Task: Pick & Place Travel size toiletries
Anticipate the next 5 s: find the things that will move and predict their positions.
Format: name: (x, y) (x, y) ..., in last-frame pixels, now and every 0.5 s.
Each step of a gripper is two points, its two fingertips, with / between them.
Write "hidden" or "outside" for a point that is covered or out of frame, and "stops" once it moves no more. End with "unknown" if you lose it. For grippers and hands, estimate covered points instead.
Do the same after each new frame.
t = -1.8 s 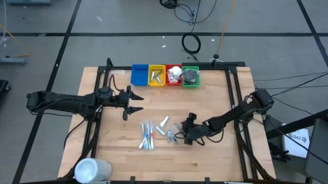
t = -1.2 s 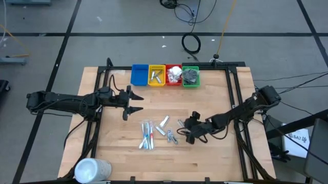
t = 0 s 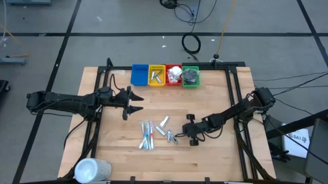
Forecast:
small toothpaste tube: (181, 133) (178, 120) (176, 108) stops
robot's left gripper: (145, 99)/(144, 108) (147, 95)/(149, 102) (156, 97)/(157, 105) (176, 98)/(177, 107) (178, 102)/(178, 111) (178, 102)/(178, 111) (179, 103)/(179, 112) (179, 102)/(180, 111) (179, 103)/(180, 110) (179, 106)/(179, 107) (179, 103)/(180, 109)
robot's right gripper: (184, 133)/(184, 132) (176, 125)/(176, 124) (176, 109)/(176, 108) stops

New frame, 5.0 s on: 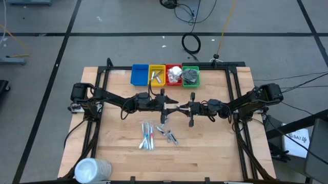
small toothpaste tube: (178, 107) (178, 108) (178, 108) (177, 108) (177, 108) (178, 106) (178, 106) (169, 98) (159, 80) hidden hidden
robot's left gripper: (179, 103)/(180, 109) (179, 101)/(180, 108) (186, 104)/(186, 111) (180, 105)/(179, 112) (181, 103)/(180, 110) (180, 105)/(180, 106) (180, 105)/(180, 105) (170, 97)/(170, 97) (161, 79)/(161, 79) (161, 69)/(161, 69) (159, 73)/(160, 73)
robot's right gripper: (176, 108)/(176, 107) (176, 108)/(176, 107) (176, 109)/(176, 108) (176, 109)/(176, 108) (176, 109)/(176, 108) (176, 108)/(176, 107) (176, 111)/(176, 105) (187, 108)/(190, 97) (195, 107)/(198, 98) stops

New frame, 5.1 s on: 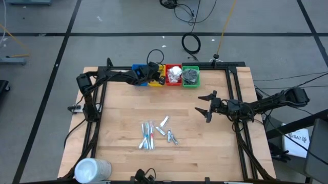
small toothpaste tube: (174, 139) (174, 139) (174, 139) (174, 139) (175, 139) (177, 137) (184, 131) (185, 131) (185, 131) (182, 110) (182, 98)
robot's left gripper: (159, 73)/(160, 73) (155, 71)/(161, 74) (162, 70)/(168, 78) (157, 82)/(162, 90) (157, 83)/(162, 91) (157, 84)/(162, 92) (157, 84)/(162, 92) (157, 84)/(162, 92) (157, 86)/(161, 93) (157, 87)/(161, 93) (165, 90)/(168, 97)
robot's right gripper: (195, 108)/(198, 98) (195, 108)/(198, 98) (195, 109)/(198, 99) (188, 126)/(188, 116) (173, 143)/(174, 132) (177, 140)/(179, 129) (187, 134)/(189, 124) (188, 135)/(190, 128) (188, 130)/(188, 129) (183, 111)/(184, 110) (183, 98)/(184, 97)

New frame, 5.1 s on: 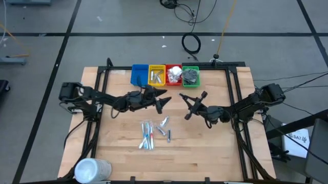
small toothpaste tube: (182, 96) (182, 95) (182, 95) (182, 95) (172, 88) (155, 83) (151, 79) (151, 74) hidden hidden hidden
robot's left gripper: (168, 90)/(172, 97) (182, 91)/(186, 98) (182, 91)/(186, 96) (184, 94)/(184, 94) (175, 86)/(175, 86) (155, 83)/(156, 83) (151, 78)/(152, 78) (151, 71)/(151, 71) (158, 74)/(158, 74) stops
robot's right gripper: (183, 97)/(184, 96) (183, 96)/(184, 95) (184, 96)/(184, 95) (183, 97)/(185, 95) (183, 110)/(187, 101) (194, 122)/(193, 114) (200, 123)/(198, 115) stops

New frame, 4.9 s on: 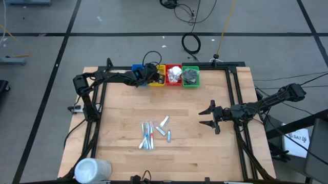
robot's left gripper: (156, 75)/(160, 75) (156, 71)/(162, 73) (156, 82)/(161, 87) (156, 103)/(160, 110) (152, 108)/(157, 117) (157, 107)/(157, 115) (139, 103)/(138, 111) (138, 100)/(139, 106) (153, 108)/(155, 115) (163, 117)/(168, 123) (163, 116)/(168, 122)
robot's right gripper: (199, 121)/(198, 114) (199, 121)/(198, 114) (199, 121)/(198, 114) (199, 122)/(198, 115) (193, 124)/(193, 117) (184, 126)/(184, 119) (174, 136)/(173, 128) (176, 134)/(174, 127) (193, 120)/(193, 112) stops

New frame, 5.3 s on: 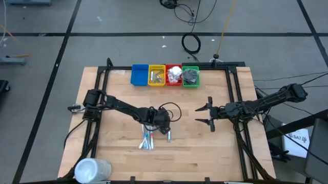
small toothpaste tube: hidden hidden hidden hidden (158, 107) (151, 100) (149, 94) (150, 84) (152, 74) hidden hidden
robot's left gripper: (162, 117)/(167, 123) (160, 117)/(164, 122) (163, 120)/(163, 121) (165, 115)/(165, 116) (158, 107)/(158, 108) (150, 101)/(150, 102) (149, 95)/(149, 96) (144, 83)/(145, 83) (150, 75)/(151, 75) (155, 70)/(156, 70) (155, 73)/(157, 73)
robot's right gripper: (195, 119)/(195, 111) (195, 119)/(195, 111) (195, 119)/(195, 111) (196, 119)/(195, 111) (201, 120)/(200, 112) (205, 125)/(203, 118) (206, 122)/(204, 115) (205, 110)/(205, 104) (207, 101)/(208, 96) stops

